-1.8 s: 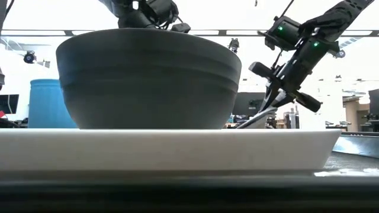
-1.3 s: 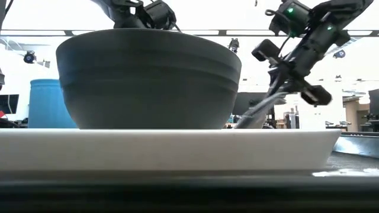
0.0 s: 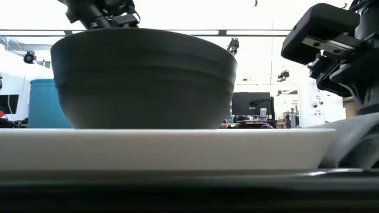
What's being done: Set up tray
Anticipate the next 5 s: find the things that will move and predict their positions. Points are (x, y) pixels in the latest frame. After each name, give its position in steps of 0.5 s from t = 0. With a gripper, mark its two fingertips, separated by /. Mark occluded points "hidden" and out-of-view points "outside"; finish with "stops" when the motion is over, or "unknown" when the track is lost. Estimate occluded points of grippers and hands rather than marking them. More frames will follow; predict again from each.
dark gray bowl: (144, 84) (139, 84) stops
white plate: (159, 150) (153, 150) stops
gray cloth napkin: (348, 142) (348, 149) stops
fork with white and teal handle: hidden hidden hidden hidden hidden hidden hidden hidden (326, 112) (326, 141) (330, 151)
robot's left gripper: (136, 74)/(140, 68) (119, 73)/(122, 66) (125, 68)/(128, 61) (126, 68)/(129, 60) (129, 67)/(132, 59) (128, 69)/(131, 61) (128, 69)/(131, 62) (128, 69)/(131, 62) (129, 69)/(132, 62) (128, 70)/(131, 62) (126, 72)/(129, 65)
robot's right gripper: outside outside outside outside outside outside outside (352, 104)/(353, 104) (283, 119)/(284, 120) (287, 137)/(291, 138) (297, 124)/(317, 129)

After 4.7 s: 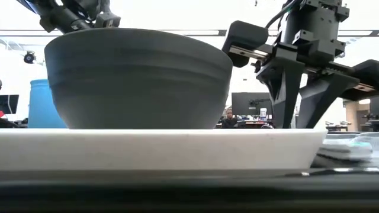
fork with white and teal handle: (329, 149) (330, 153) (330, 153) (330, 153) (330, 153) (330, 153) (332, 154) (335, 154) (337, 153) stops
robot's left gripper: (127, 72)/(130, 64) (126, 72)/(130, 65) (127, 72)/(130, 64) (127, 72)/(130, 65) (127, 72)/(130, 65) (127, 72)/(130, 65) (127, 72)/(130, 65) (127, 72)/(130, 65) (127, 72)/(130, 65) (127, 72)/(130, 65) (122, 81)/(126, 73)
robot's right gripper: (284, 135)/(297, 139) (332, 107)/(348, 106) (329, 92)/(346, 94) (298, 123)/(317, 126) (279, 136)/(302, 142) (283, 143)/(298, 146) (285, 144)/(285, 144) (284, 144)/(285, 144) (278, 142)/(278, 142) (265, 116)/(266, 116) (345, 110)/(347, 110)

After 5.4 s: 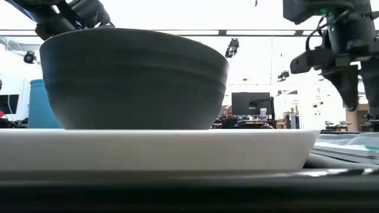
knife with white and teal handle: hidden hidden hidden hidden (310, 85) (326, 111) (334, 124) (341, 138) (343, 146) stops
robot's left gripper: (120, 85)/(123, 78) (127, 79)/(129, 72) (128, 77)/(131, 69) (128, 77)/(131, 69) (129, 76)/(132, 69) (128, 78)/(130, 70) stops
robot's right gripper: (356, 110)/(374, 108) (344, 140)/(365, 138) (336, 150)/(346, 149) (335, 146)/(336, 146) (295, 98)/(295, 98) (302, 112)/(303, 112) (309, 134)/(310, 134) (300, 134)/(308, 135) (328, 116)/(346, 118) outside outside

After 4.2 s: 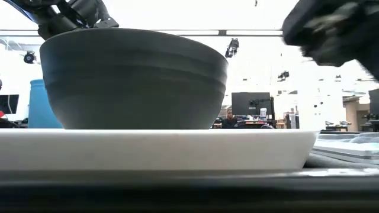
spoon with teal handle: hidden hidden hidden hidden hidden (347, 98) (347, 130) (346, 138) (345, 140) stops
robot's left gripper: (127, 79)/(129, 72) (127, 79)/(129, 72) (127, 79)/(129, 72) (127, 79)/(130, 71) (131, 75)/(133, 67) (131, 74)/(134, 66) (131, 74)/(134, 66) (131, 74)/(134, 67) (128, 75)/(131, 66) (124, 9)/outside outside
robot's right gripper: outside outside outside outside outside (328, 99)/(333, 101) (350, 137)/(357, 139) (338, 134)/(362, 140) (300, 51)/(313, 60) outside outside/(228, 6)

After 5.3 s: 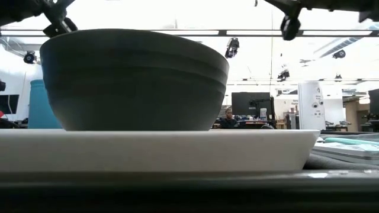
robot's left gripper: outside (86, 26)/(79, 14) (93, 51)/(89, 40) (93, 64)/(89, 52) (73, 36)/(65, 22) (73, 37)/(65, 22) (74, 38)/(65, 24) (76, 60)/(70, 46) (75, 79)/(70, 66) (73, 92)/(68, 80) (72, 94)/(68, 81)
robot's right gripper: outside (282, 10)/(278, 21) (286, 40)/(283, 49) (286, 66)/(285, 73) (294, 34)/(292, 43) (297, 32)/(294, 41) (296, 35)/(294, 44) stops

